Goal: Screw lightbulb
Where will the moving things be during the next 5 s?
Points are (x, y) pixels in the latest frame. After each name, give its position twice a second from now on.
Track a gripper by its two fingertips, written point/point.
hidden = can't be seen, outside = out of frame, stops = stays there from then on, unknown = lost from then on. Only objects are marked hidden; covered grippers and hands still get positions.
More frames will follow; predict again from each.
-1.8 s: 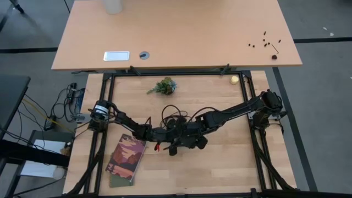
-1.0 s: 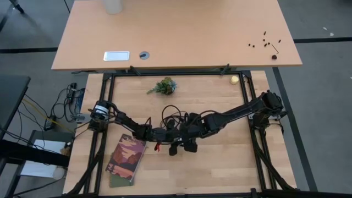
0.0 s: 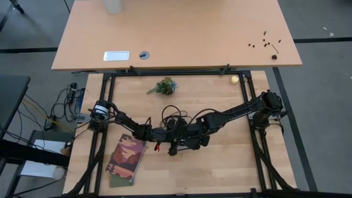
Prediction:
robot's right gripper: (188, 138)/(180, 133) (187, 148)/(180, 134) (186, 144)/(184, 130) (184, 140)/(183, 129) (187, 141)/(180, 133) (189, 140)/(179, 135) (185, 148)/(179, 134) (186, 143)/(184, 129) (183, 142)/(182, 131) (186, 141)/(178, 134) (186, 144)/(176, 136)

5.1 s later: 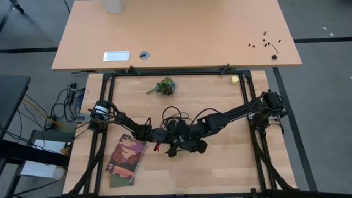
robot's right gripper: (187, 146)/(176, 137) (183, 141)/(182, 127) (182, 140)/(184, 127) (197, 131)/(195, 122) (197, 143)/(196, 134) (197, 141)/(197, 132) (186, 142)/(186, 132) (192, 129)/(194, 119) (189, 144)/(189, 134) (184, 141)/(184, 131) (198, 129)/(200, 119)

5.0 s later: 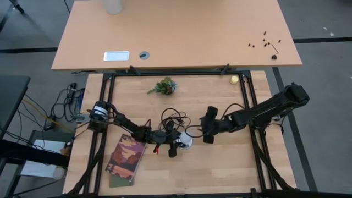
white light bulb: (185, 137) (186, 138) (188, 135) (192, 131) (199, 124) hidden hidden hidden (212, 125) stops
robot's left gripper: (185, 136)/(186, 143) (185, 136)/(186, 142) (185, 135)/(186, 142) (185, 134)/(186, 143) (185, 130)/(187, 140) (179, 127)/(181, 137) (168, 126)/(169, 137) (161, 134)/(161, 143) (154, 131)/(155, 138) (147, 128)/(148, 133) (146, 128)/(146, 130)
robot's right gripper: (198, 129)/(200, 119) (187, 143)/(187, 133) (185, 140)/(185, 130) (184, 139)/(185, 130) (191, 131)/(192, 123) (206, 130)/(210, 124) (212, 131)/(216, 126) (213, 131)/(217, 126) (212, 129)/(217, 122) (208, 122)/(210, 114) (208, 121)/(209, 114)

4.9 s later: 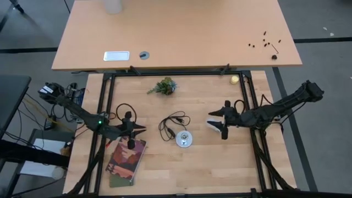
robot's left gripper: (146, 128)/(146, 130) (146, 131)/(146, 131) (144, 134)/(144, 134) (143, 134)/(143, 134) (144, 134)/(144, 134) (142, 132)/(142, 133) (139, 129)/(139, 130) (138, 126)/(138, 126) (137, 124)/(137, 125) stops
robot's right gripper: (207, 121)/(209, 114) (209, 121)/(210, 117) (211, 127)/(211, 126) (210, 124)/(210, 122) (211, 124)/(211, 123) (214, 123)/(214, 121) (220, 118)/(219, 117) (222, 120)/(221, 119) stops

